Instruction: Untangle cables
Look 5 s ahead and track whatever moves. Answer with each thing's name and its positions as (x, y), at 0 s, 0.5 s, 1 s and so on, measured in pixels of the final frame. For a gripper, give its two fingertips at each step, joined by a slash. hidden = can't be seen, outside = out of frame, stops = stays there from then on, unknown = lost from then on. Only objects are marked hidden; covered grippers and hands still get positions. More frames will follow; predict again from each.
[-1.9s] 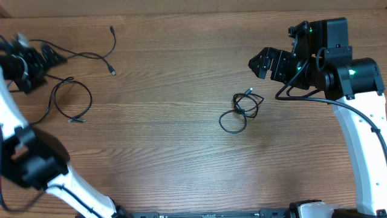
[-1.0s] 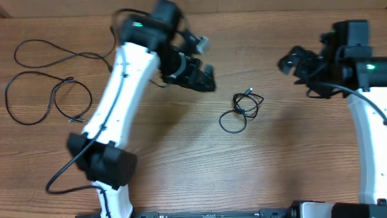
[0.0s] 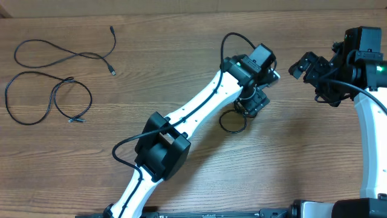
short black USB cable: (242, 111) (242, 111) (242, 111) (242, 111) (249, 108) (270, 80) (276, 70) (268, 70) (271, 72) (281, 80) (291, 88)
robot's left gripper: (243, 91)/(258, 107) (246, 95)/(259, 110) (246, 103)/(253, 111) (246, 104)/(252, 111) (251, 108)/(251, 108) (290, 57)/(290, 57) (289, 42)/(289, 42) (245, 34)/(245, 34) (276, 48)/(276, 48) (271, 51)/(271, 51) (282, 57)/(282, 57)
robot's right gripper: (292, 71)/(316, 91) (302, 70)/(326, 92) (305, 72)/(328, 94) (304, 72)/(328, 95) (303, 75)/(326, 97) (302, 75)/(325, 97) (309, 83)/(335, 104) (325, 80)/(347, 107) (276, 64)/(296, 80) (268, 59)/(286, 72) (282, 59)/(304, 78)

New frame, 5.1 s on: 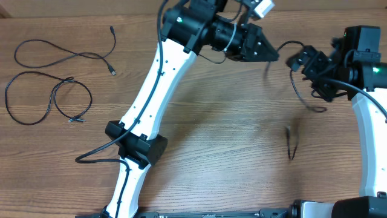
short black USB cable: (293, 90) (270, 84) (280, 63) (283, 52) (276, 50) (272, 49) (271, 47) (269, 50) (270, 52) (268, 53) (274, 59)
robot's left gripper: (275, 55)/(275, 55) (246, 52)/(246, 52) (285, 28)/(285, 28) (281, 5)/(281, 5) outside outside outside outside outside outside outside
robot's right gripper: (291, 63)/(313, 84) (312, 65)/(333, 90) (291, 65)/(317, 76) (270, 72)/(296, 70) (266, 71)/(290, 65) (267, 70)/(289, 63) (265, 64)/(288, 55) (251, 68)/(267, 59) (260, 64)/(270, 60) (262, 63)/(270, 60) (267, 57)/(267, 57)

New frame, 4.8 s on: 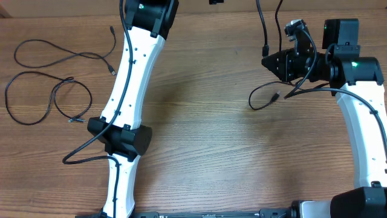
short black USB cable: (272, 53) (277, 68) (276, 74) (271, 71) (270, 73) (268, 74) (260, 68) (252, 63) (243, 57) (233, 56) (220, 71)
robot's left gripper: outside outside (250, 28)/(260, 16) (267, 66)/(280, 73) (275, 57)/(284, 64) (288, 64)/(290, 65) (284, 60)/(284, 60) (253, 56)/(254, 56) (243, 53)/(243, 53) (232, 48)/(232, 49) (232, 50)/(232, 50)
robot's right gripper: (264, 62)/(267, 61) (275, 43)/(275, 43) (287, 34)/(287, 34) (290, 31)/(290, 32) (287, 38)/(287, 39) (283, 41)/(283, 41) (284, 37)/(283, 45) outside/(294, 31) outside/(284, 22) (284, 19)/(298, 46) outside/(278, 17)

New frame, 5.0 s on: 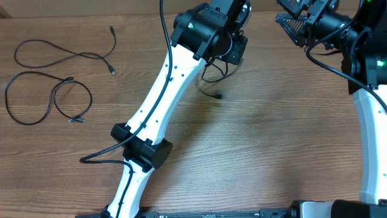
short black USB cable: (220, 71) (231, 74) (177, 71) (140, 69) (125, 93) (93, 111) (88, 113) (72, 127) (59, 132) (50, 134) (50, 134)
robot's left gripper: (232, 50)/(232, 50) (230, 50)/(230, 50) (169, 43)/(169, 43) (132, 34)/(132, 34) (107, 59)/(107, 59) (68, 87)/(68, 87) (71, 95)/(71, 95) (40, 115)/(40, 115) (15, 134)/(16, 132) (10, 149)/(23, 120) (18, 146)/(31, 122)
robot's right gripper: outside/(278, 17) (310, 26)/(320, 56) (328, 45)/(339, 77) stops

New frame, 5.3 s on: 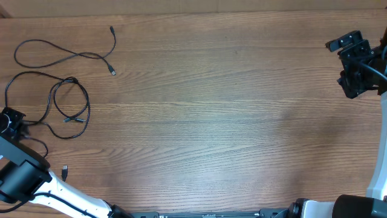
short black USB cable: (50, 134) (44, 135) (44, 135) (40, 137) (40, 137) (40, 137) (40, 137) (40, 137) (40, 137) (40, 137) (43, 132)
robot's left gripper: (28, 137)/(29, 135) outside/(2, 156) (12, 148)/(24, 120) outside (48, 92)/(68, 73) (67, 97)/(91, 90) (68, 99)/(86, 93) (69, 99)/(87, 93) (69, 100)/(82, 95) (73, 100)/(80, 98) (79, 101)/(80, 101)

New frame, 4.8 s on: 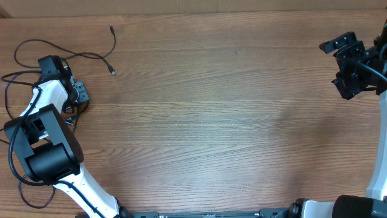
short black USB cable: (40, 137) (48, 125) (52, 130) (42, 147) (37, 155) (35, 144) (24, 136) (23, 121) (24, 130) (25, 127) (34, 128)
robot's left gripper: (77, 101)/(77, 101) (74, 87)/(74, 87) (77, 93)/(78, 93) (50, 125)/(50, 125) (24, 130)/(24, 130) (25, 110)/(25, 110) outside outside outside outside (9, 148)/(9, 148)

